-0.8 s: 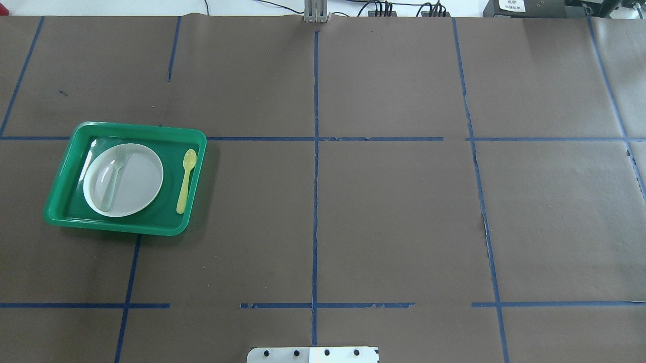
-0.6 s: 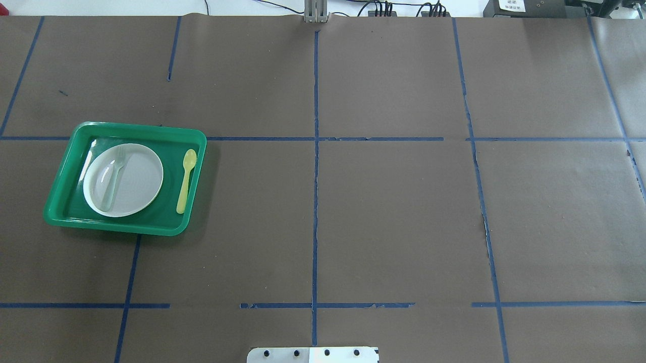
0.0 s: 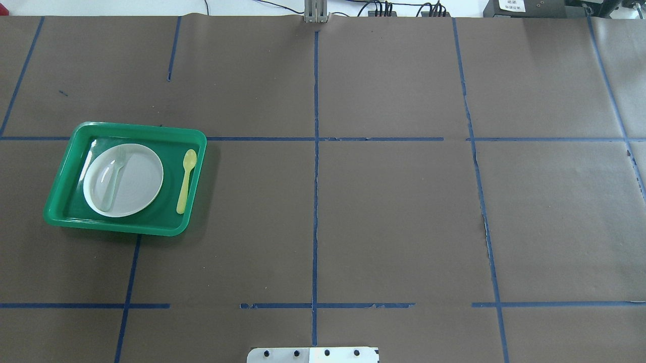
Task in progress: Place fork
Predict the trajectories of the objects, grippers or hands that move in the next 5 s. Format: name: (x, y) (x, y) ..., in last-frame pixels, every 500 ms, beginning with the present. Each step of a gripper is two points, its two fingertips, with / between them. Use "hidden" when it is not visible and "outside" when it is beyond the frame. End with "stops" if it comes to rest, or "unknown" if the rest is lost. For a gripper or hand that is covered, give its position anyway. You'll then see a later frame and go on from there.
pale green plastic fork: (113, 179) (113, 179) (113, 179) (113, 179) (113, 179) (116, 179) (117, 178) (101, 176) (89, 176) (79, 177) (78, 177)
robot's left gripper: outside outside/(31, 136) (69, 161)/(107, 162) (98, 178)/(133, 179) (107, 181)/(132, 182) (113, 181)/(128, 182) (118, 180)/(124, 180) (102, 178)/(108, 179) (73, 173)/(79, 174) (62, 173)/(77, 175) (43, 162)/(79, 167)

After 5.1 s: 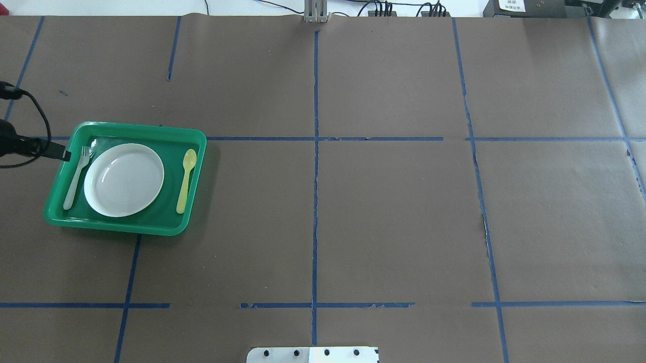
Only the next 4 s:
robot's left gripper: (34, 153)/(70, 158) outside/(8, 126) outside outside outside stops

